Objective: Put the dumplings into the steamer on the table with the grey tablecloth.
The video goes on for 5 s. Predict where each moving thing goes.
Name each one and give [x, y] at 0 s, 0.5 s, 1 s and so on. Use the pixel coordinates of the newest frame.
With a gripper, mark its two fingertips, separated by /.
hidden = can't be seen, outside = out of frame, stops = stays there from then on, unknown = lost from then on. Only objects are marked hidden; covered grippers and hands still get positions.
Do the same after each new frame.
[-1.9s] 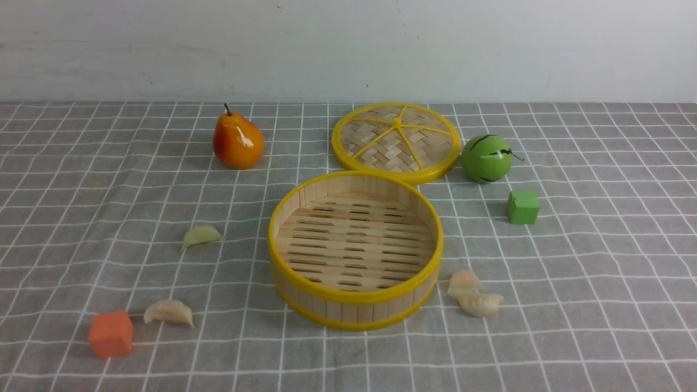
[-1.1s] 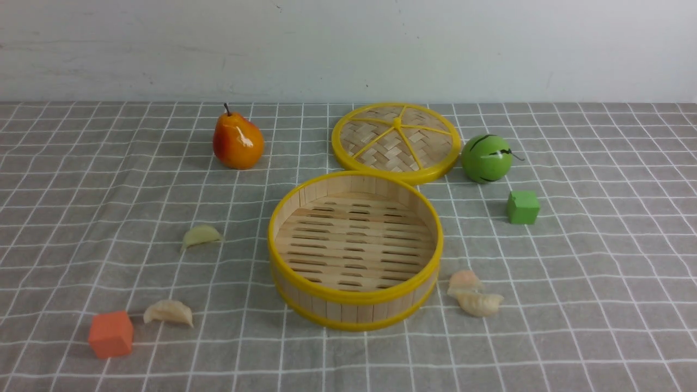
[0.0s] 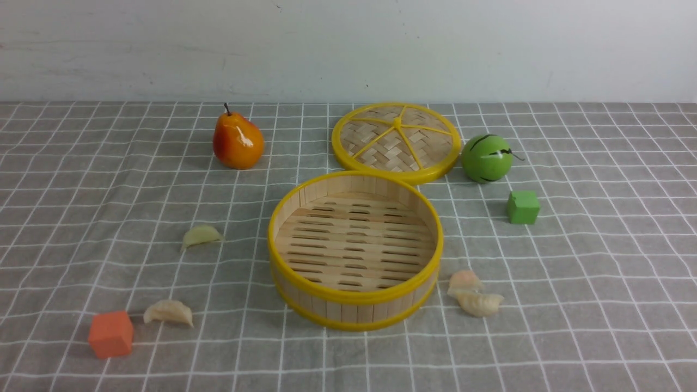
green dumpling: [202, 235] [202, 235] [202, 235] [202, 235] [202, 235] [202, 235] [196, 242] [213, 224] [254, 225] [262, 225] [262, 225]
green toy watermelon: [487, 158] [487, 158] [487, 158] [487, 158] [487, 158] [489, 158] [496, 165] [505, 172] stops
robot's left gripper: outside outside outside [12, 151]/[13, 150] [166, 209]/[171, 207] [172, 210]/[215, 208] [190, 238]/[219, 241] [228, 195]/[240, 193] [315, 190]/[315, 190] [236, 192]/[272, 198] [249, 212]/[279, 219]
robot's right gripper: outside outside outside outside [633, 259]/[635, 259] [619, 272]/[620, 272] [597, 288]/[599, 288] [595, 284]/[597, 284] [594, 284]/[597, 284] [591, 278]/[596, 277] [584, 287]/[589, 286]

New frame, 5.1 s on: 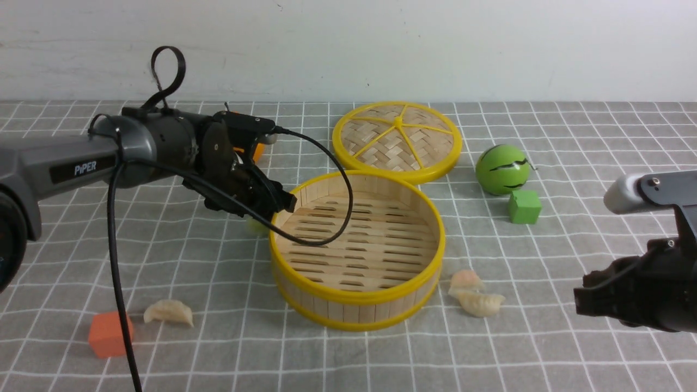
green dumpling: [262, 225] [266, 210] [269, 195] [283, 189] [335, 221] [333, 222] [332, 222] [332, 222] [332, 222] hidden hidden
white dumpling: [169, 313] [169, 313] [169, 313] [169, 313] [169, 313] [169, 313] [171, 314] [173, 315] hidden hidden [321, 259]
robot's left gripper: [252, 207]/[282, 214] [259, 210]/[280, 215] [258, 205]/[269, 207] [304, 165]/[315, 163] [325, 202]/[352, 201] [193, 183]/[237, 185] [164, 302]/[203, 288] [175, 317]/[211, 306] [228, 212]/[246, 208] [311, 249]/[329, 247] [304, 254]/[340, 247]
robot's right gripper: [584, 287]/[589, 286] [582, 287]/[588, 287] [581, 288]/[588, 287] [581, 287]/[587, 286] [580, 287]/[588, 286] [579, 287]/[587, 286] [576, 294]/[585, 294] [572, 294]/[581, 294] stops

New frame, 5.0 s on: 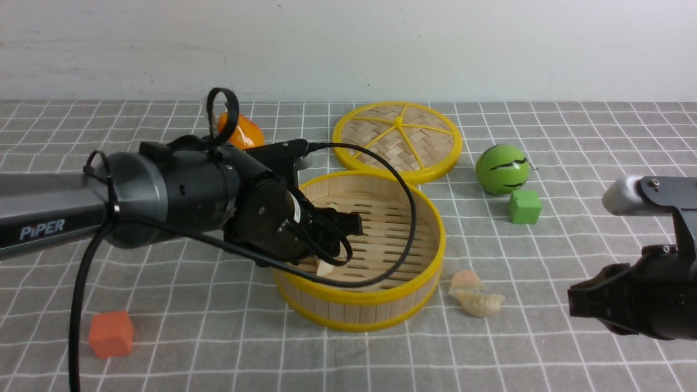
white dumpling: [479, 304] [479, 304] hidden hidden hidden [485, 308] [435, 216] hidden hidden [381, 223] [381, 223]
pink dumpling: [465, 283] [465, 283] [463, 281] [461, 283] [460, 285] [458, 286] [458, 286] [458, 286] [458, 286] [451, 265] [431, 212]
robot's left gripper: [304, 254]/[340, 247] [254, 69]/[283, 65] [93, 338]/[104, 340] outside outside outside outside outside outside outside outside
robot's right gripper: [570, 298]/[581, 297] [491, 288]/[510, 279] [457, 314]/[473, 293] [474, 285]/[474, 285] [454, 308]/[482, 279] [475, 333]/[484, 322] [385, 189]/[396, 180] [355, 223]/[377, 209] [483, 238]/[508, 221] [453, 295]/[468, 283] [456, 222]/[466, 216]

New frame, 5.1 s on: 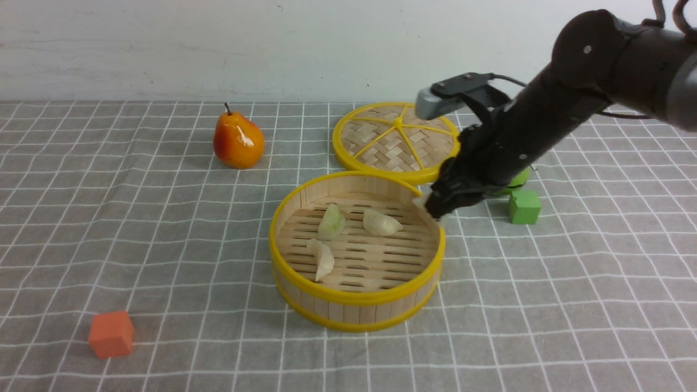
pink dumpling: [428, 205] [376, 252] [362, 265] stops
robot's right gripper: [436, 214]/[446, 208] [354, 257]/[375, 242] [601, 38]/[607, 34] outside [682, 323]/[683, 322] outside outside stops

